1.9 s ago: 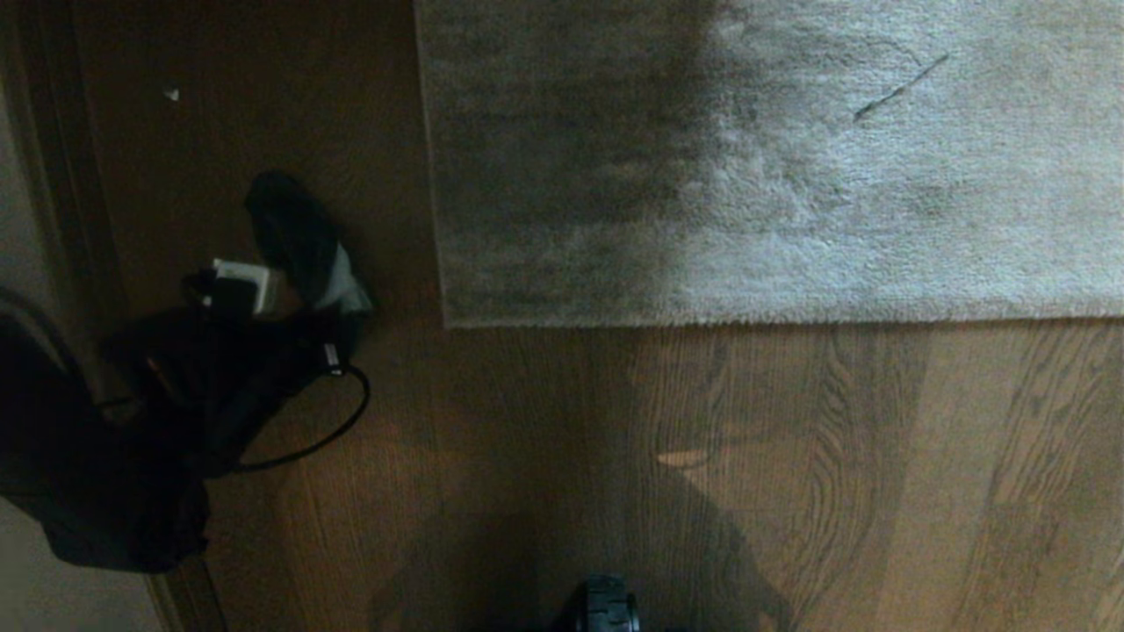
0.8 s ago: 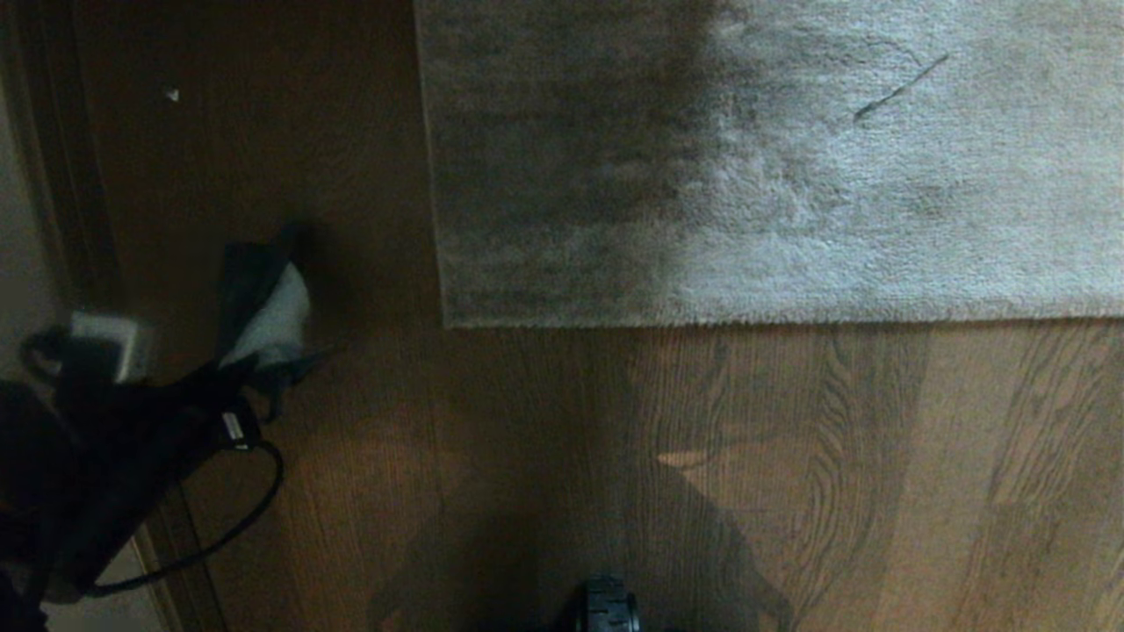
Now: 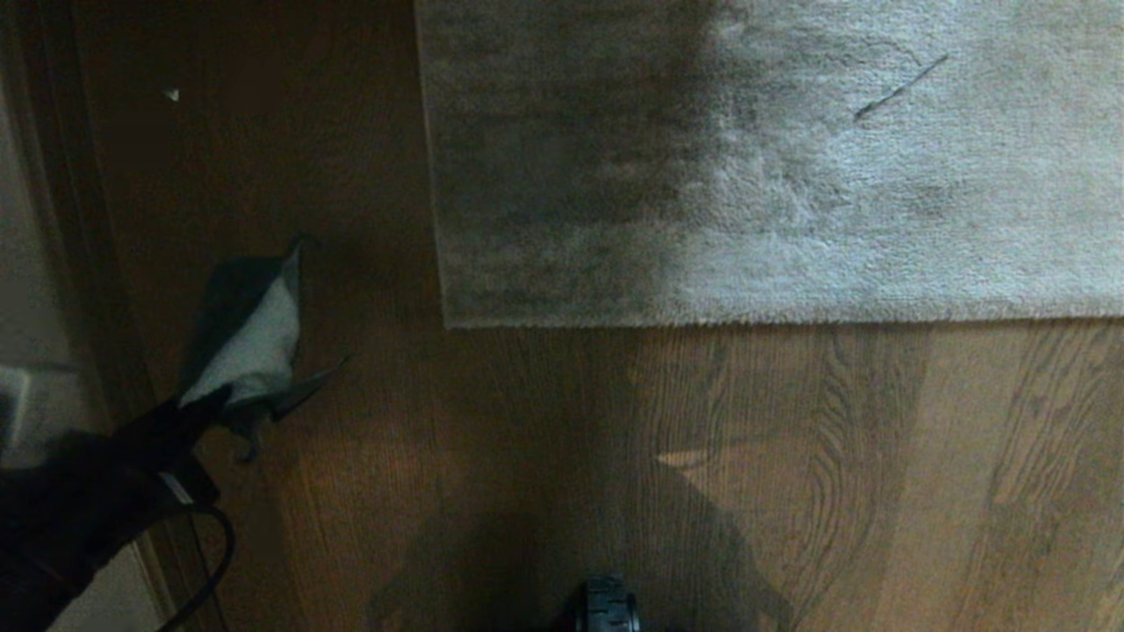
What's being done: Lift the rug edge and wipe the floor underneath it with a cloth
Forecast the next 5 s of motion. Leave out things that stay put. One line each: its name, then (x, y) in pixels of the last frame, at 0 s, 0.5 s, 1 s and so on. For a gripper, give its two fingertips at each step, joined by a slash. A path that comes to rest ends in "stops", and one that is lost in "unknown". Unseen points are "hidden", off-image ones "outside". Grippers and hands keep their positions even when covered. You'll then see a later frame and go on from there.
dark green and grey cloth: (251, 346) (246, 441) (232, 516) (198, 547) (162, 557) (139, 552) (119, 548) stops
robot's left gripper: (220, 390)/(226, 390) (215, 480)/(220, 481) (198, 579)/(203, 580) outside outside outside outside stops

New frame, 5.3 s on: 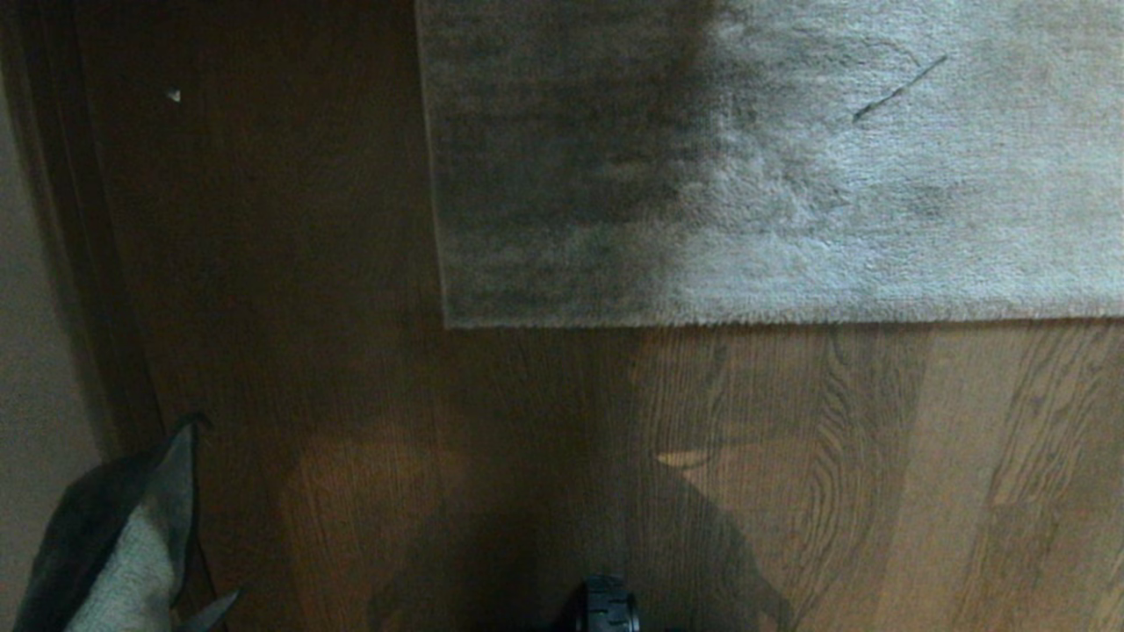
robot's right gripper: outside outside outside outside outside outside (1097, 502)/(1100, 502) (1033, 480)/(1035, 480) (943, 477)/(944, 477) (884, 469)/(885, 469) (797, 439)/(798, 439)

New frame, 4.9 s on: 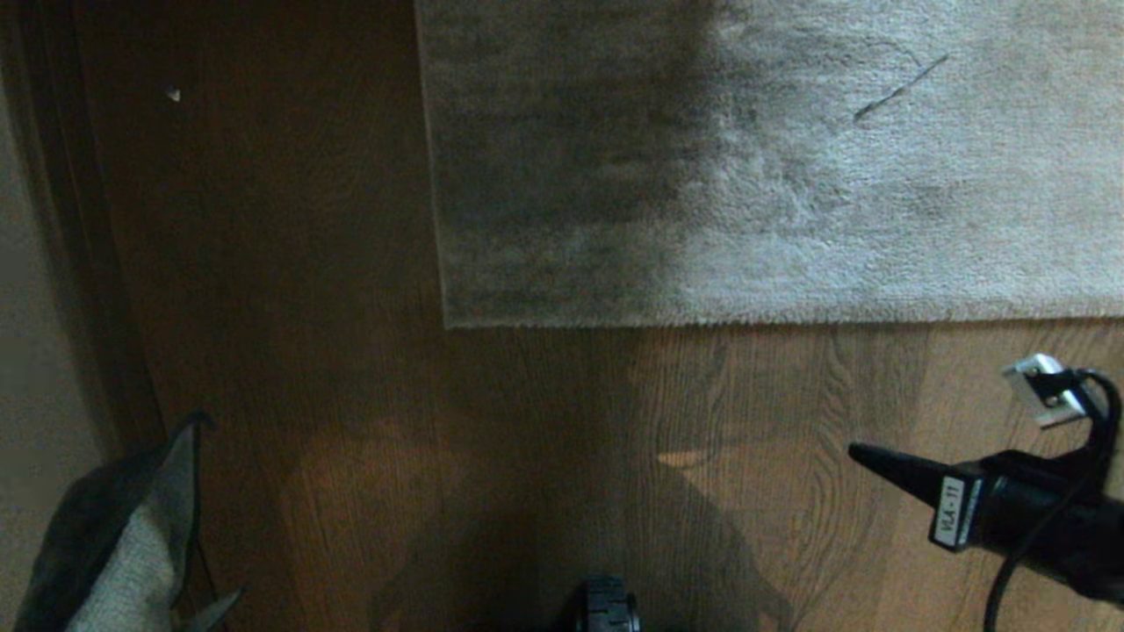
robot's right gripper: (821, 452)/(823, 451) (763, 418)/(764, 418) (704, 397)/(727, 397) (664, 386)/(713, 388) (660, 387)/(720, 393) (656, 374)/(720, 384) (658, 365)/(722, 376) (655, 336)/(718, 351) (657, 314)/(719, 331) (649, 304)/(710, 322) (621, 297)/(681, 315)

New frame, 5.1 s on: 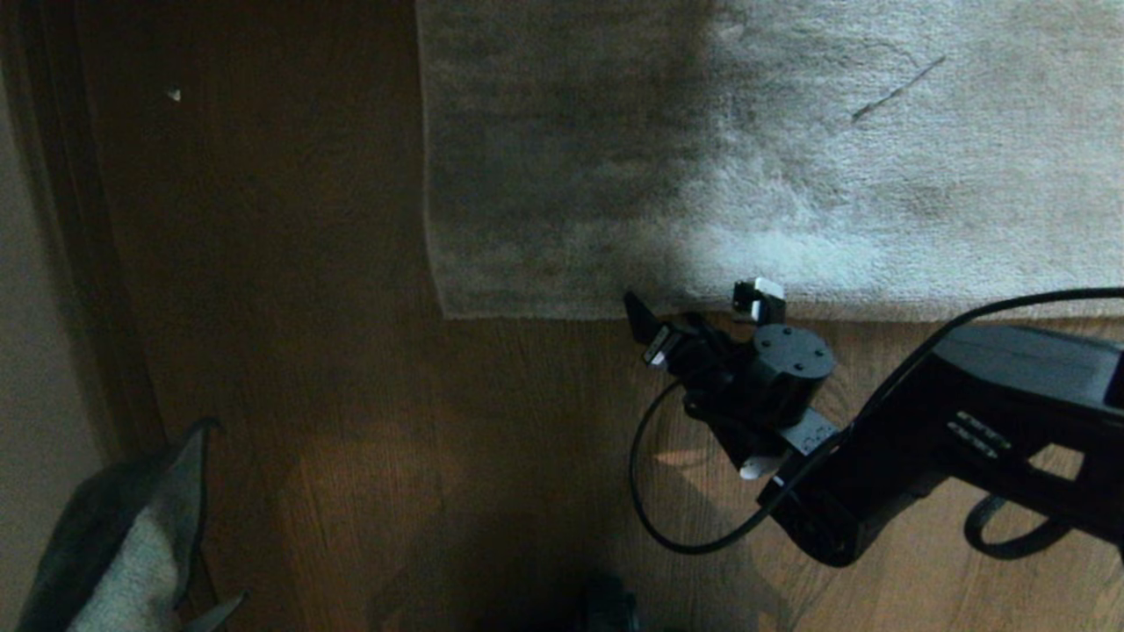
grey plush rug: (776, 158) (776, 152) (780, 148) (791, 137) (796, 132) (801, 128) (806, 123) (801, 125) (848, 109) (867, 98) (833, 102)
robot's right gripper: (613, 294)/(672, 312) (606, 272)/(665, 292) (587, 261)/(649, 279) (567, 232)/(636, 240) (588, 225)/(659, 230) (672, 207)/(743, 213) (676, 193)/(747, 197) (649, 198)/(718, 200) (682, 142)/(755, 153) (725, 127)/(802, 138) (742, 154)/(817, 165)

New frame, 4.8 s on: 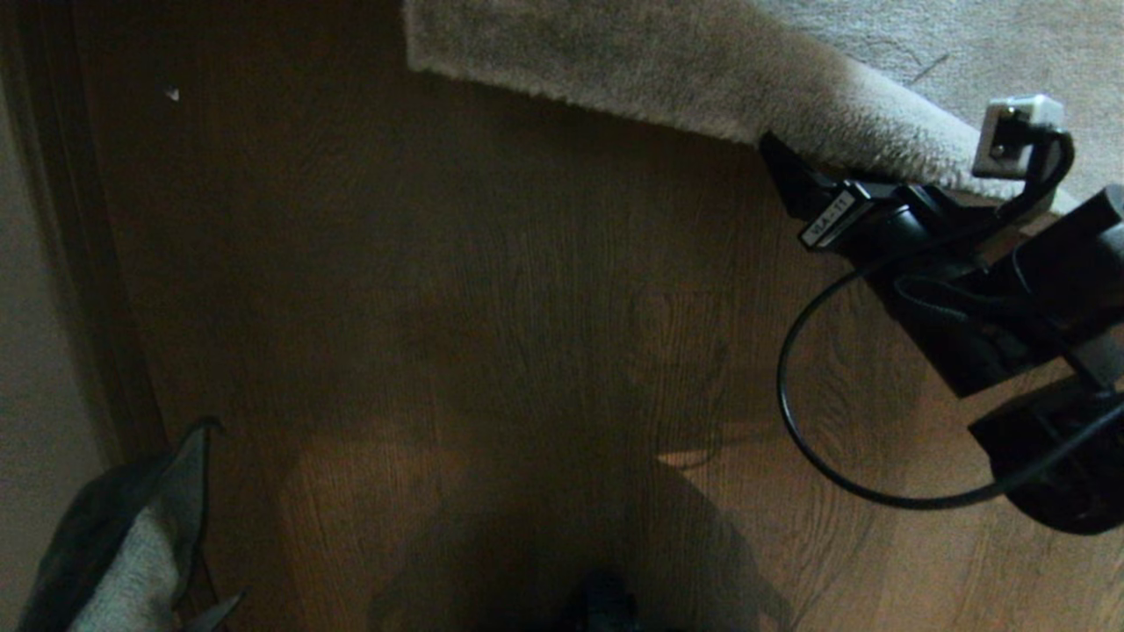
grey plush rug: (840, 98) (823, 107) (827, 104) (832, 102) (831, 101) (829, 100) (829, 100) (836, 98) (822, 102) (814, 104) (829, 102)
robot's right gripper: (741, 143)/(818, 152) (729, 169)/(801, 181) (674, 149)/(744, 167) (612, 139)/(684, 158) (591, 134)/(670, 147) (587, 125)/(669, 137) (586, 126)/(669, 138) (605, 132)/(652, 137) (630, 136)/(632, 136) (645, 132)/(647, 132) (679, 107)/(681, 108)

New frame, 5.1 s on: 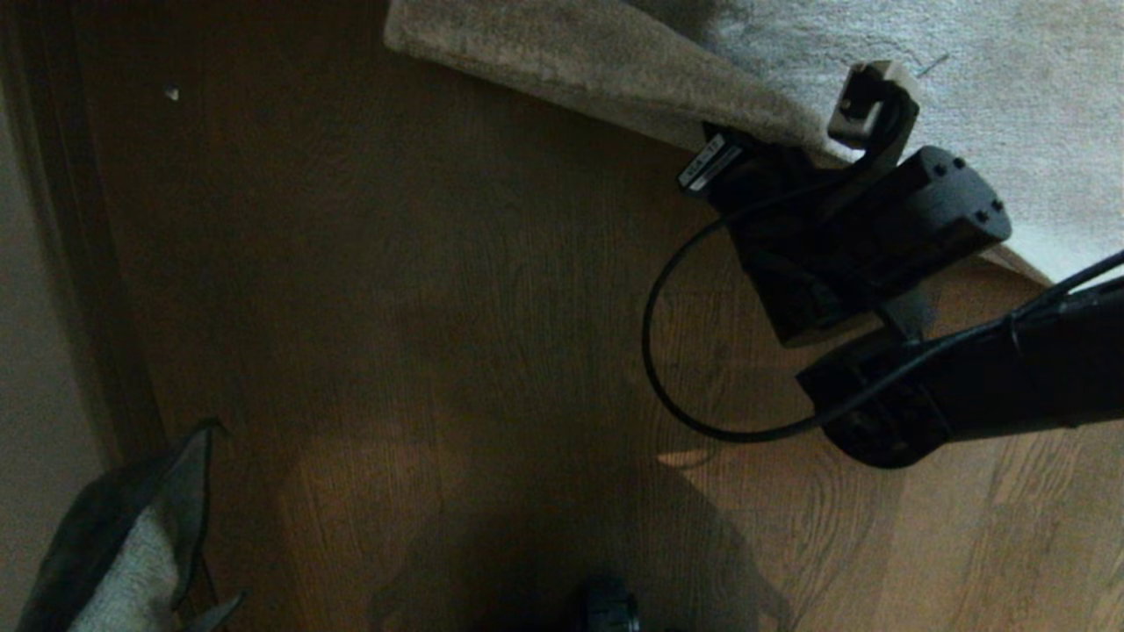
robot's right gripper: (683, 102)/(685, 103) (722, 79)/(724, 80) (733, 82)/(735, 84) (731, 86)/(733, 87) (723, 103)/(725, 104) (728, 96)/(730, 97) (750, 72)/(752, 73) (756, 72)/(758, 73) (729, 79)/(760, 94) (696, 34)/(746, 74) (669, 46)/(720, 99)

